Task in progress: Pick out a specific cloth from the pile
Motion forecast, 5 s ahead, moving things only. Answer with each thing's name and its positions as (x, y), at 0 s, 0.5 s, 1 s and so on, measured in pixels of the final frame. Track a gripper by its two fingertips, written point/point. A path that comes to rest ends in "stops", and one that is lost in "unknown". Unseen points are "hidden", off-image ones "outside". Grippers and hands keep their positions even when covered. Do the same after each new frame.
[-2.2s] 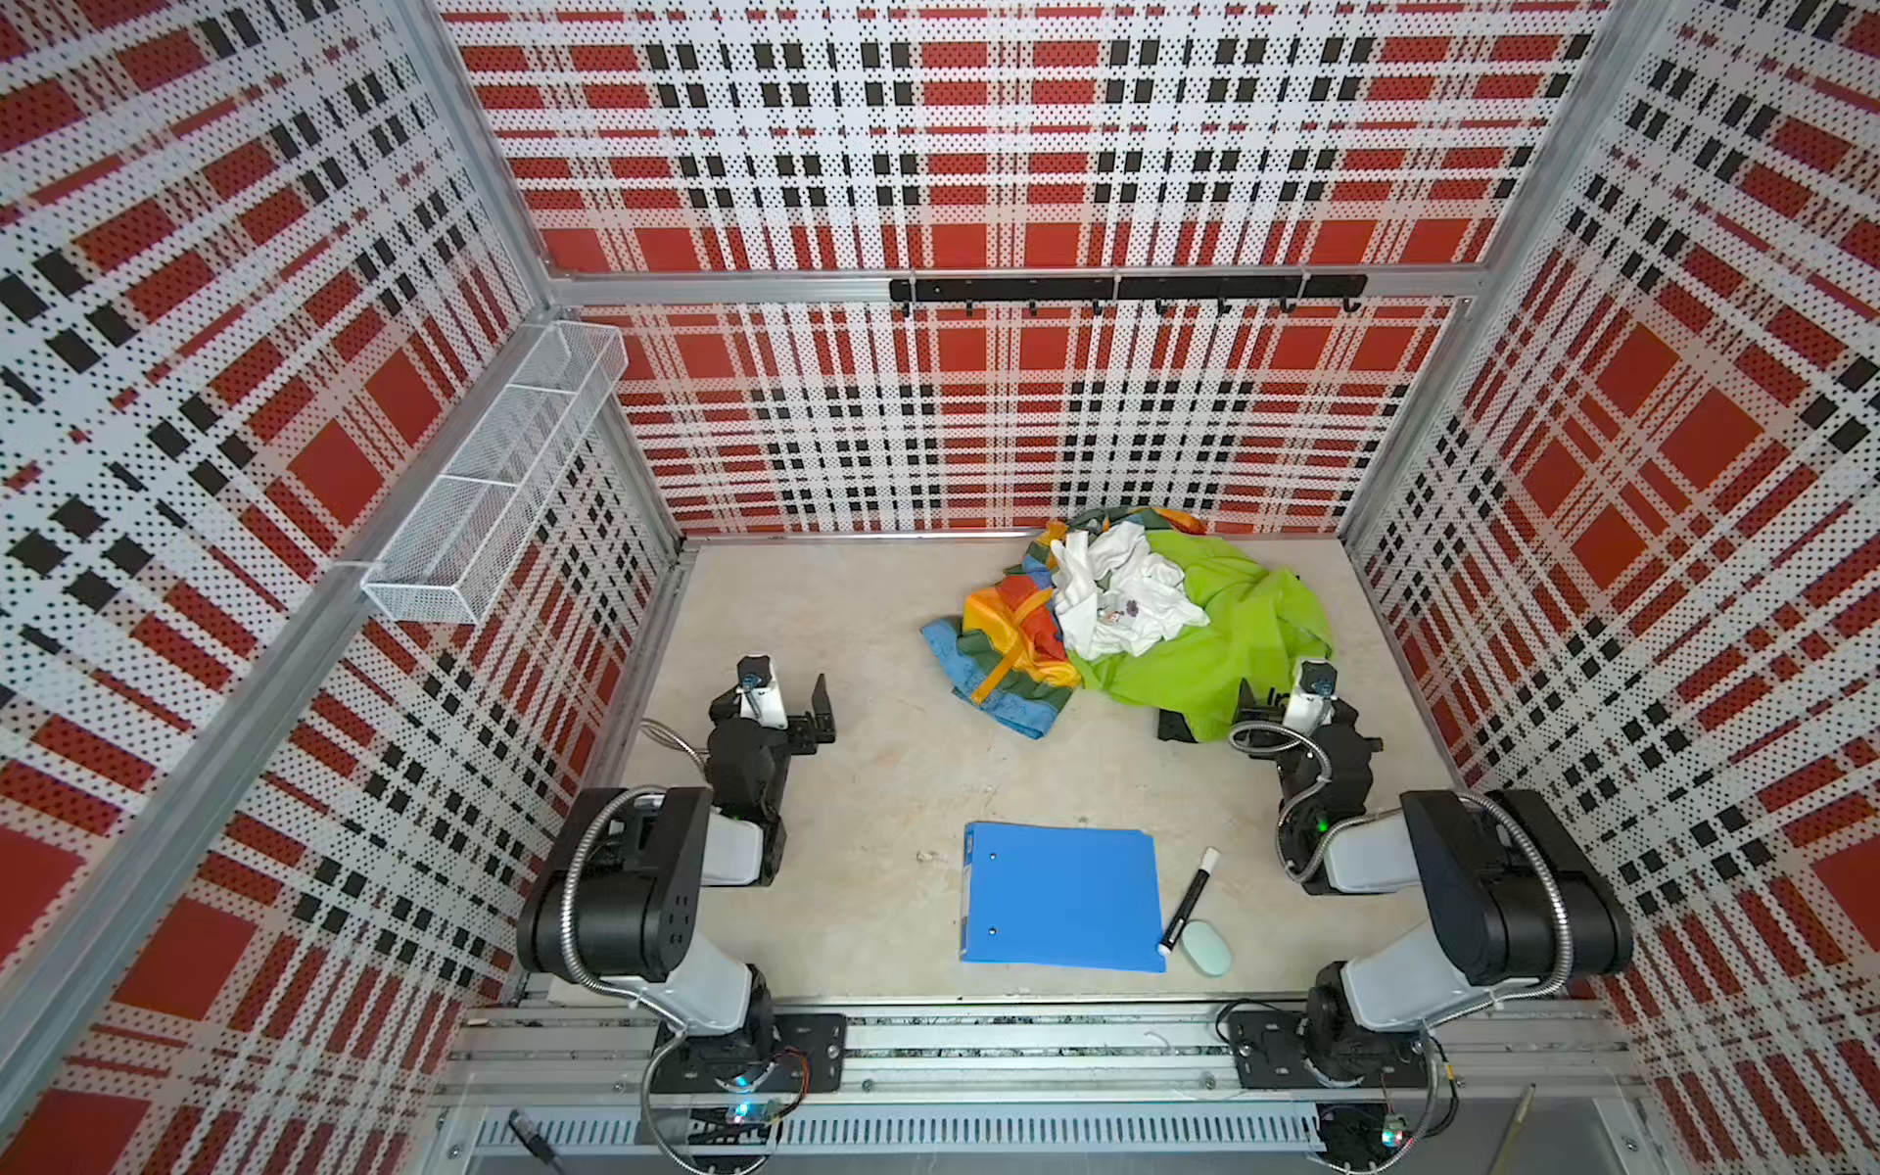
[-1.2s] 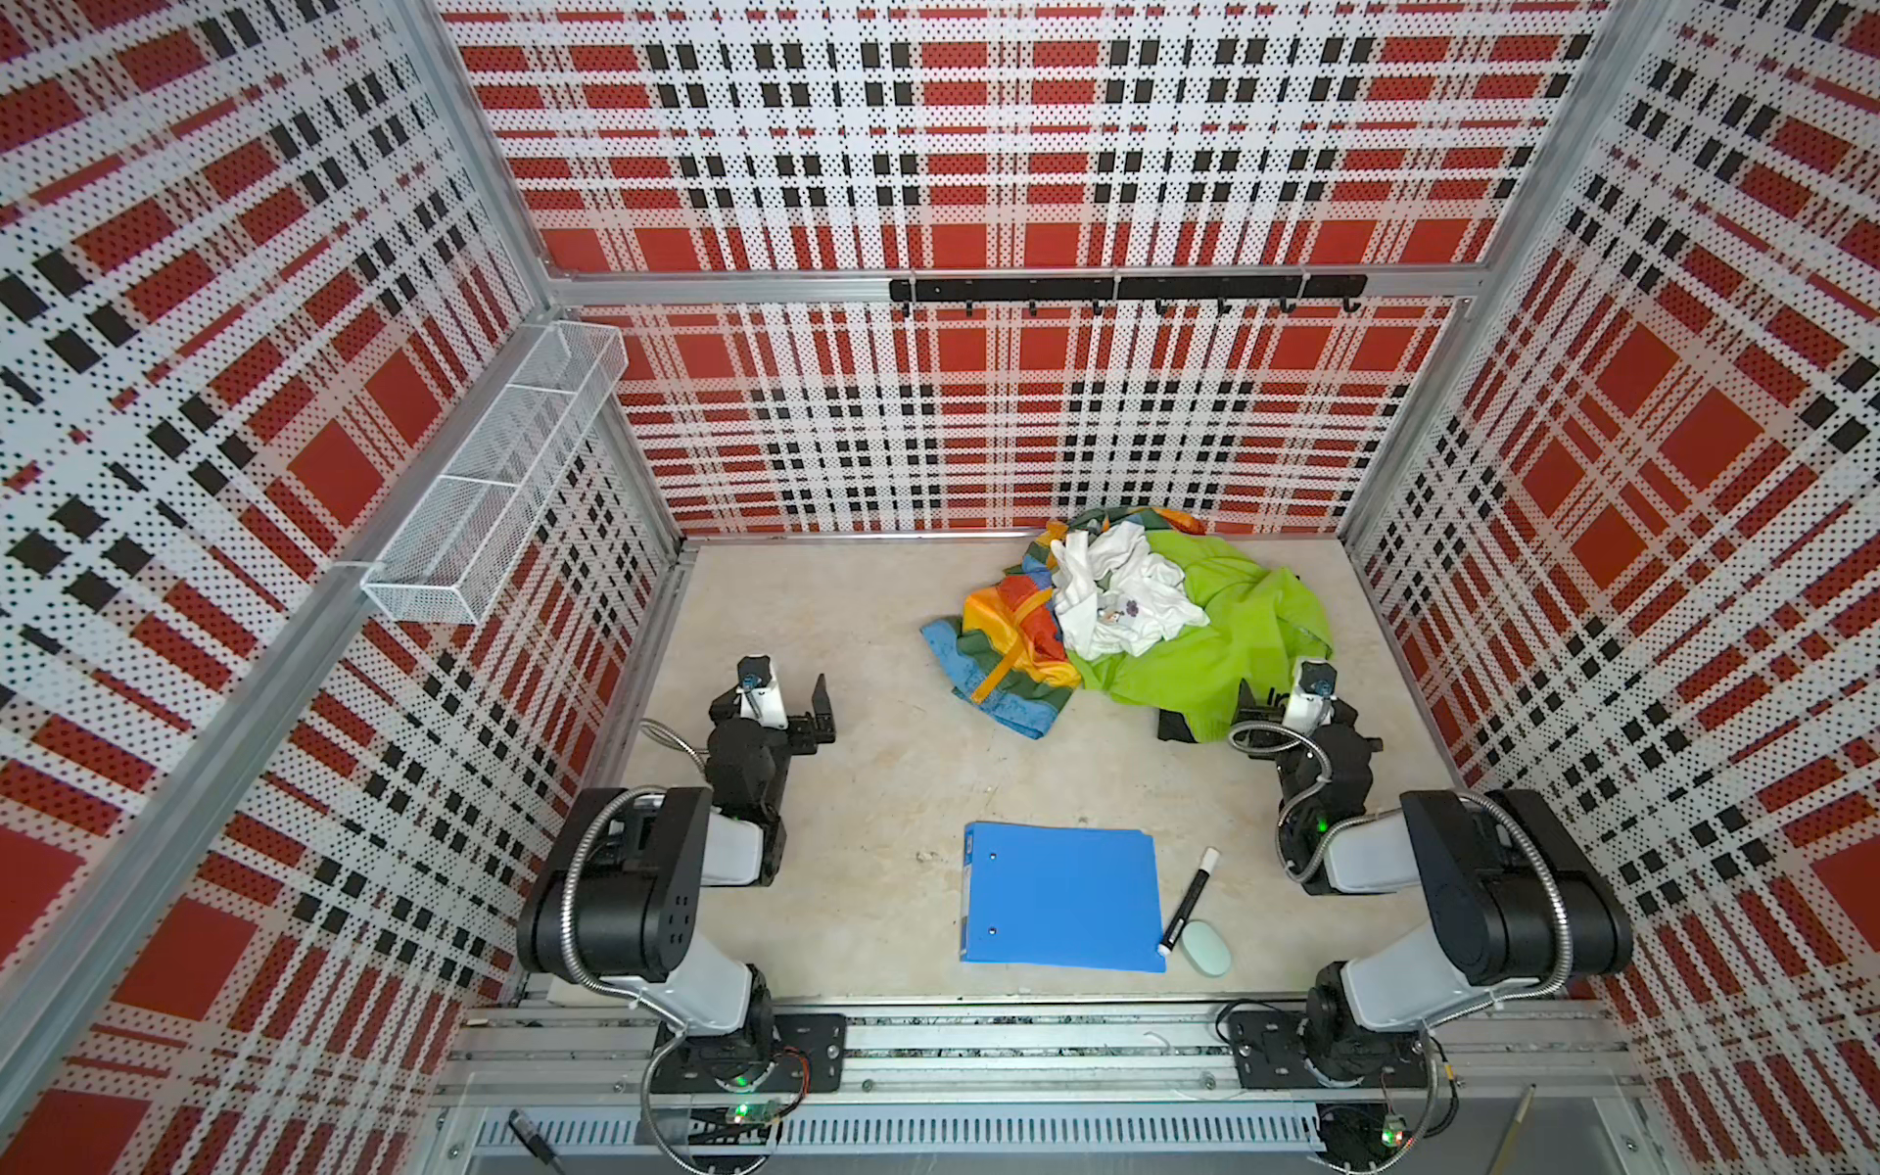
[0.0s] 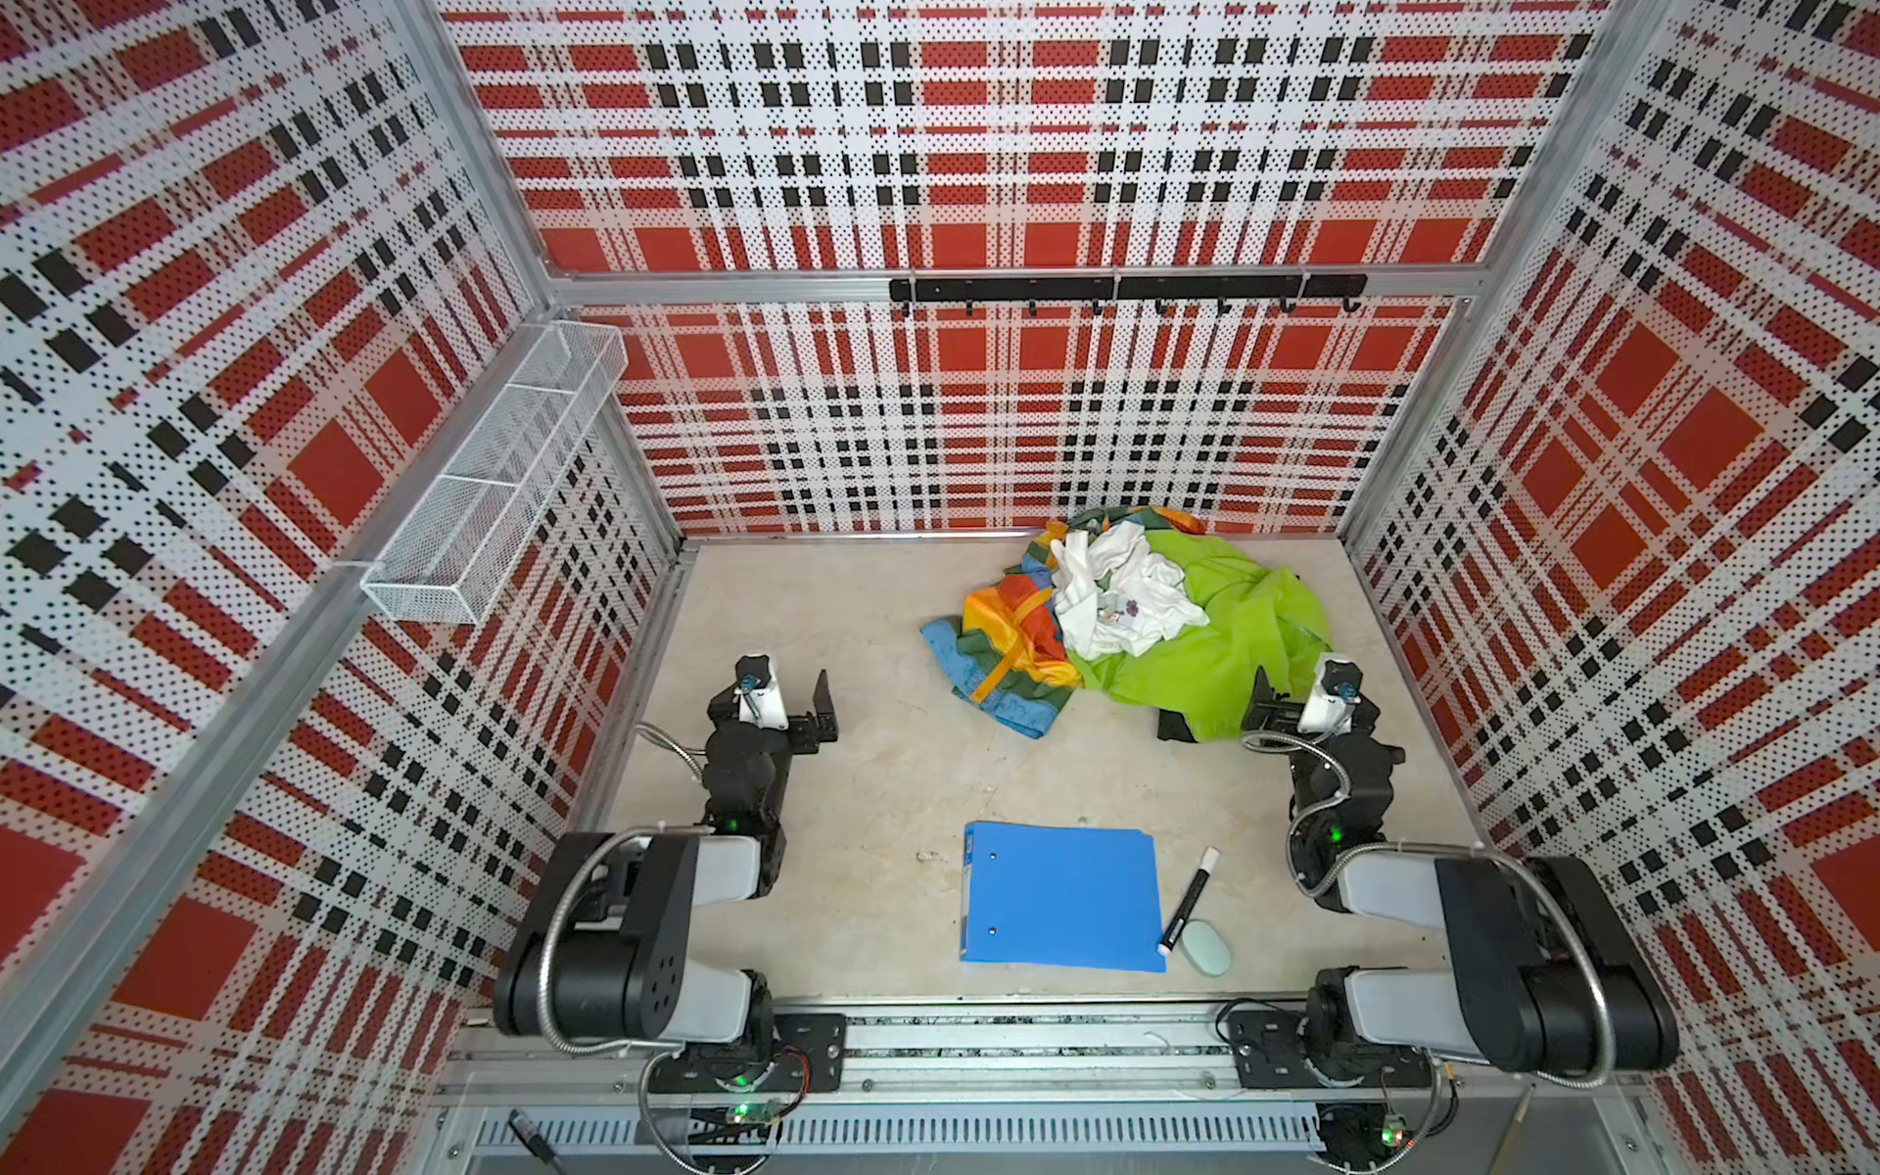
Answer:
lime green cloth: (1213, 634) (1213, 634) (1213, 634) (1213, 634) (1213, 634) (1212, 636) (1210, 637) (1216, 637) (1231, 627) (1258, 597) (1275, 560)
white cloth: (1119, 590) (1119, 590) (1119, 590) (1119, 590) (1119, 590) (1119, 590) (1119, 590) (1121, 590) (1119, 594) (1104, 619) (1084, 658)
robot's left gripper: (752, 676)/(824, 675) (752, 633)/(829, 625) (856, 567)/(928, 576) (887, 601)/(954, 626) stops
robot's right gripper: (1261, 670)/(1338, 678) (1281, 620)/(1361, 636) (1214, 614)/(1288, 623) (1161, 632)/(1231, 637) (1179, 645)/(1246, 661) (1248, 650)/(1311, 677) (1244, 642)/(1284, 659) (1271, 626)/(1271, 626) (1300, 539)/(1300, 539) (1347, 457)/(1347, 458) (1357, 367)/(1357, 367)

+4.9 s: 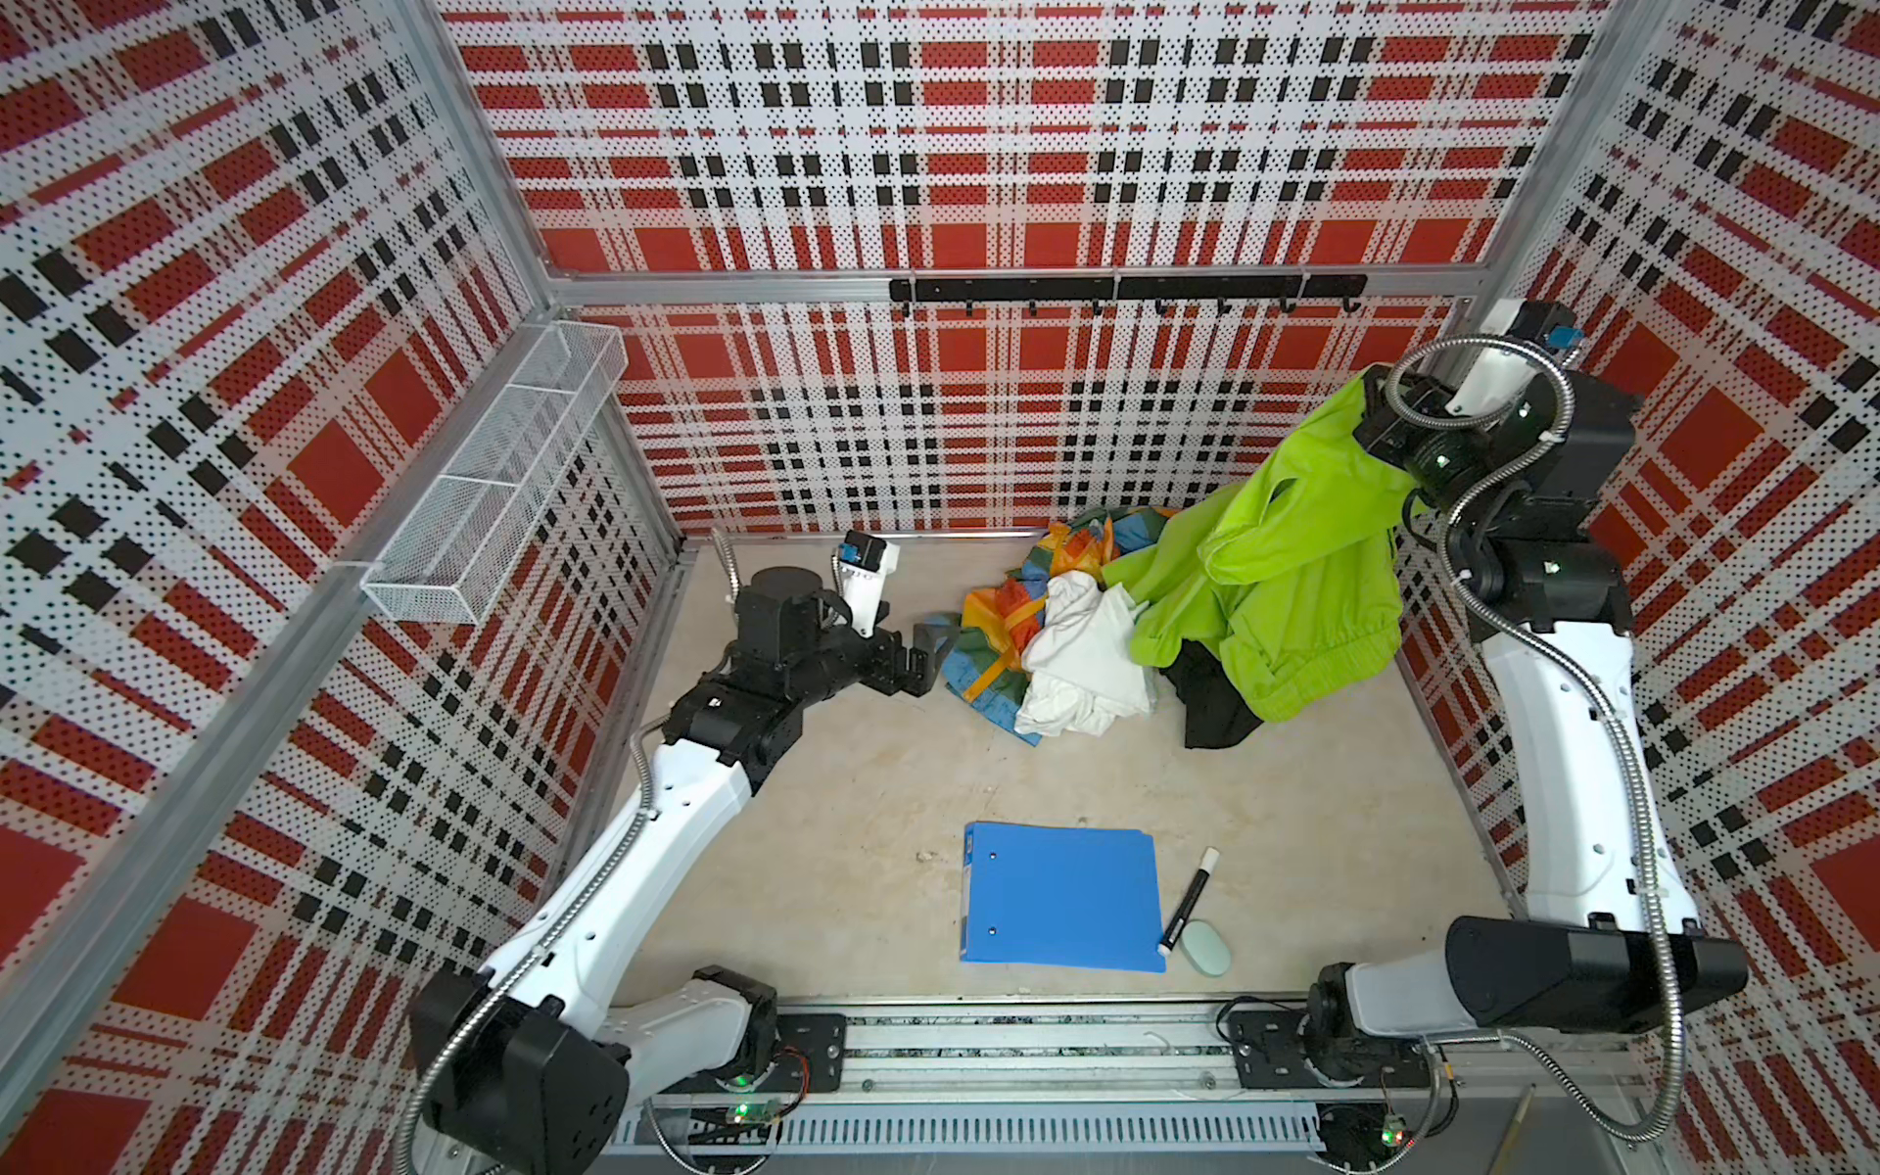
lime green cloth: (1284, 564) (1211, 560) (1104, 576) (1032, 639) (998, 675) (969, 664) (854, 608) (773, 609) (781, 705) (781, 745) (770, 773)
robot's left gripper: (893, 609)/(956, 634) (918, 611)/(972, 640) (929, 517)/(981, 558) (934, 482)/(983, 536) (1010, 522)/(1040, 560) (1014, 548)/(1015, 549) (834, 441)/(835, 441) (737, 459)/(739, 459) (748, 552)/(750, 552) (804, 675)/(807, 674) (795, 769)/(799, 766)
robot's right gripper: (1371, 373)/(1372, 373) (1268, 348)/(1268, 348) (1101, 394)/(1101, 394) (1017, 479)/(1017, 479) (1001, 502)/(1001, 502) (1002, 495)/(1013, 486) (1015, 518)/(1072, 475) (1043, 527)/(1104, 483) (1043, 539)/(1105, 496) (1035, 575)/(1095, 535) (1032, 593)/(1091, 555)

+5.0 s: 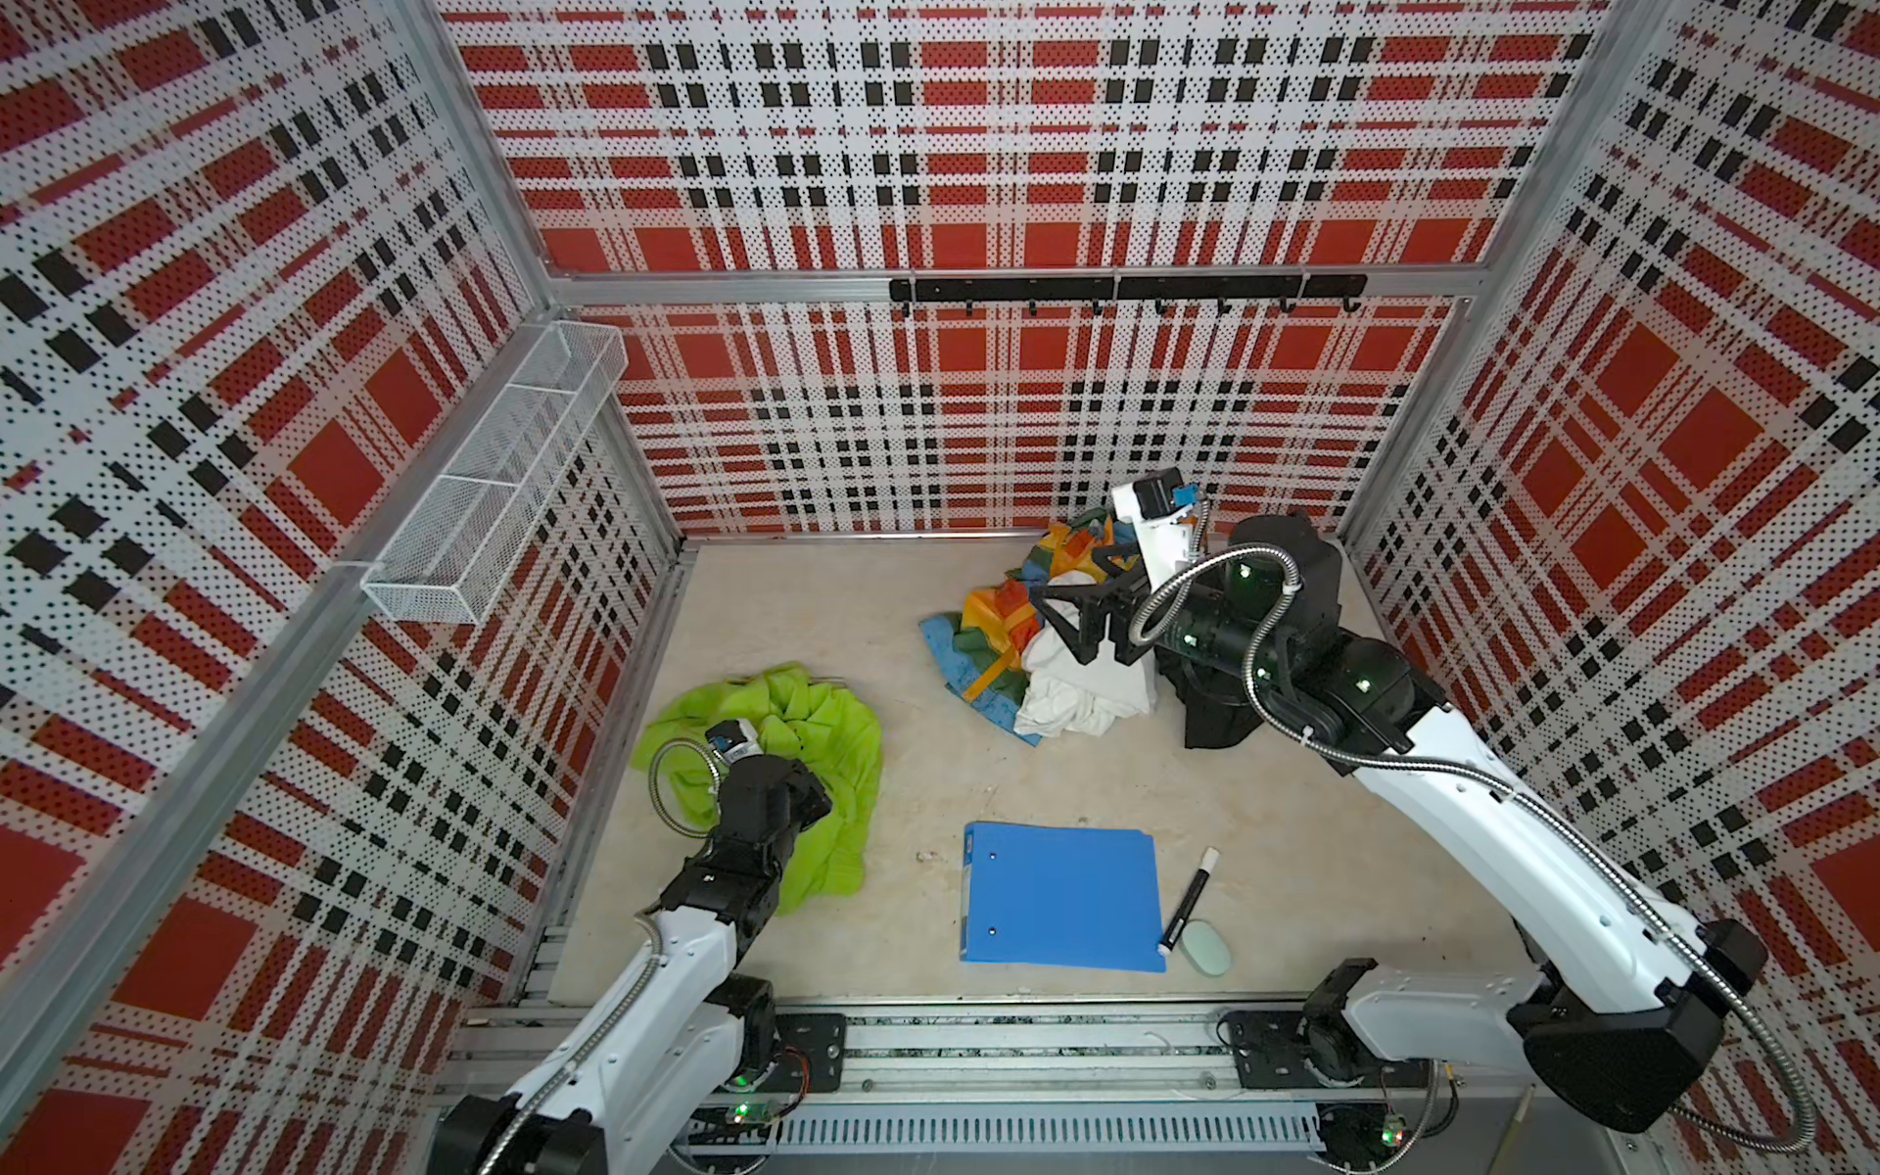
lime green cloth: (770, 773) (764, 776) (764, 778) (764, 778) (788, 760) (808, 746) stops
robot's left gripper: (795, 769)/(799, 766) (784, 784)/(813, 761) (739, 719)/(790, 682) (768, 779)/(807, 751) (833, 757)/(865, 733) (834, 737)/(874, 706) (755, 648)/(818, 619) (706, 718)/(777, 692) (727, 707)/(800, 696) (750, 691)/(820, 688) (751, 684)/(821, 681)
robot's right gripper: (1032, 593)/(1091, 555) (1037, 613)/(1096, 580) (1044, 610)/(1103, 578) (1048, 632)/(1108, 602) (1070, 653)/(1132, 626) (1073, 653)/(1137, 627) (1125, 638)/(1201, 626) (1186, 650)/(1269, 653) (1233, 677)/(1312, 687) (1258, 683)/(1335, 696) (1266, 679)/(1340, 693)

